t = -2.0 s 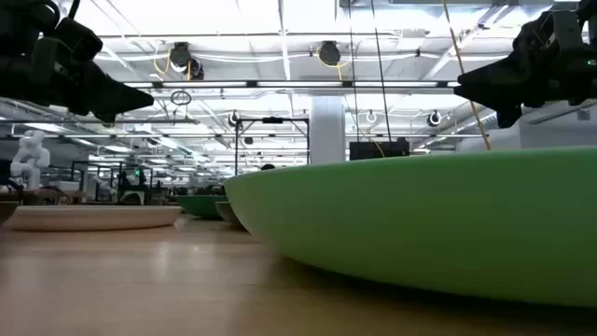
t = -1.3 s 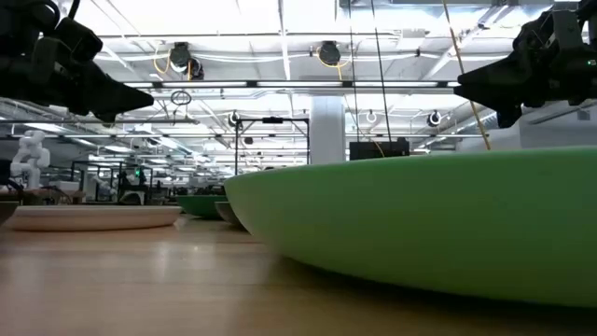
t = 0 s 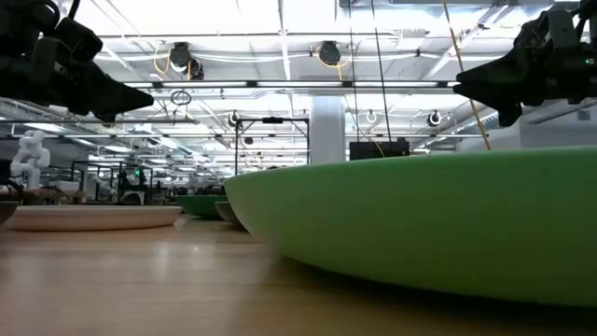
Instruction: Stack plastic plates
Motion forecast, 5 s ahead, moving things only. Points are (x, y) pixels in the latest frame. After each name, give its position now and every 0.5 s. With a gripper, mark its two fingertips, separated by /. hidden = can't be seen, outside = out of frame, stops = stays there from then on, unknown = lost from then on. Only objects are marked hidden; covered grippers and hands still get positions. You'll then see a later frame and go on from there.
dark green plate: hidden hidden hidden hidden hidden hidden hidden hidden (453, 146) (396, 132) (315, 131)
robot's left gripper: (153, 100)/(151, 99) (144, 11)/(142, 5) (148, 19)/(146, 14) (142, 6)/(140, 1) outside outside outside outside outside outside outside
robot's right gripper: (458, 80)/(455, 89) (456, 41)/(452, 53) (419, 38)/(421, 46) outside/(389, 6) (461, 98)/(462, 107) (473, 161)/(470, 164) (461, 202)/(461, 198) (462, 210)/(462, 210) (478, 164)/(478, 164) (400, 115)/(400, 115) (313, 123)/(313, 123)

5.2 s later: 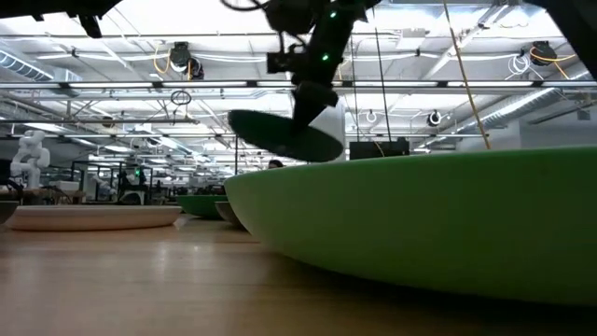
dark green plate: (285, 136) (248, 168) (243, 174) (240, 181) (243, 198) stops
light green plate: (457, 222) (457, 222) (457, 222) (457, 222) (457, 222) (457, 222) (457, 222) (457, 222) (458, 221) (459, 218) (472, 225)
robot's right gripper: (294, 137)/(294, 137) (281, 168)/(281, 168) (276, 170)/(275, 170) (274, 170)/(271, 167) (280, 173)/(277, 168) (325, 150)/(322, 153) (339, 102)/(335, 110) (450, 160)/(441, 164) (454, 197)/(448, 198) (455, 208)/(450, 210) (452, 208)/(452, 209)

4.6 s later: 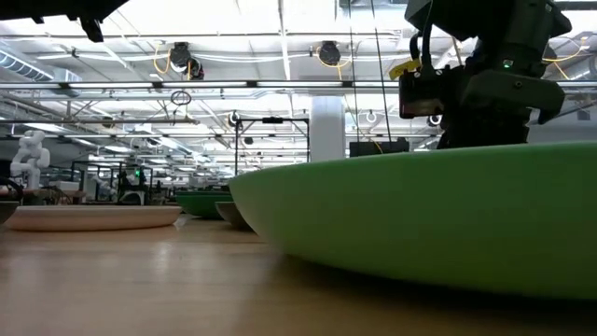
light green plate: (462, 217) (475, 227) (462, 206) (345, 62) (276, 58) (269, 96) (257, 110) (253, 147) (252, 168) (251, 172) (248, 175)
robot's right gripper: (454, 209)/(451, 210) (453, 209)/(453, 209) (451, 177)/(451, 178) (352, 108)/(352, 109) (321, 98)/(321, 99) (325, 117)/(325, 117) (309, 124)/(310, 125) (303, 152)/(303, 153) (302, 163)/(302, 163) stops

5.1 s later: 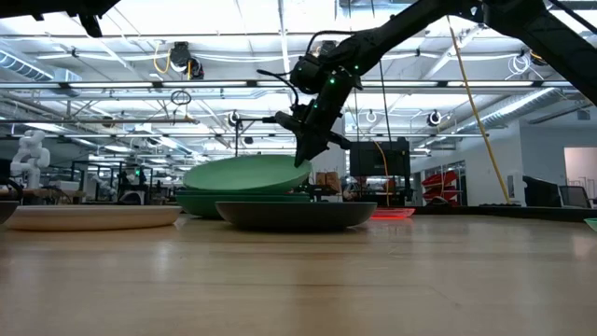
light green plate: (247, 175) (244, 181) (243, 187) (243, 194) stops
dark gray plate: (296, 215) (296, 215) (296, 215) (296, 215) (296, 215) (296, 215) (296, 215) (296, 215) (296, 215) (300, 213) (318, 206)
robot's right gripper: (299, 166)/(299, 166) (296, 171)/(297, 171) (294, 170)/(299, 172) (286, 164)/(295, 166) (265, 154)/(272, 156) (323, 170)/(330, 172) (353, 169)/(355, 169) (342, 161)/(340, 161) (340, 186)/(343, 186) (344, 206)/(348, 205) (340, 217)/(345, 216)

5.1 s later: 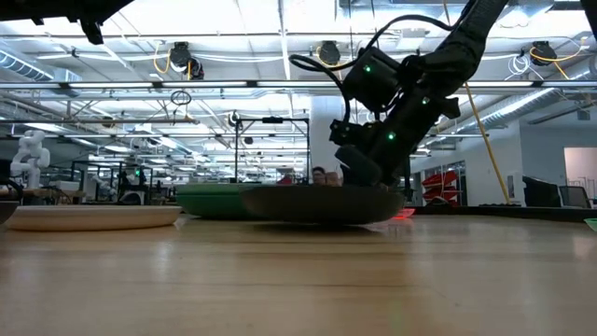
dark gray plate: (323, 204) (305, 216) (278, 183) (251, 151) (224, 119) (228, 153) (233, 181) (239, 186) (240, 189) stops
robot's right gripper: (339, 216)/(343, 215) (338, 214)/(339, 214) (315, 192)/(315, 192) (271, 125)/(271, 125) (268, 128)/(268, 128) (261, 150)/(262, 151) (280, 180)/(280, 180) (282, 181)/(283, 181) (280, 180)/(284, 181) (284, 176)/(291, 178) (295, 154)/(300, 154)

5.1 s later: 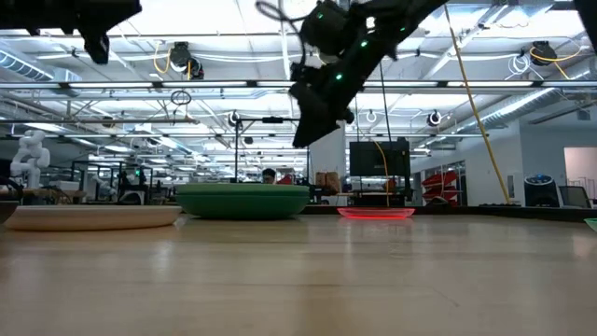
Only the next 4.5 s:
robot's left gripper: (142, 9)/(140, 4) (153, 79)/(152, 73) outside outside outside outside outside outside outside outside
robot's right gripper: (298, 146)/(302, 146) (321, 96)/(324, 97) (324, 86)/(327, 87) stops

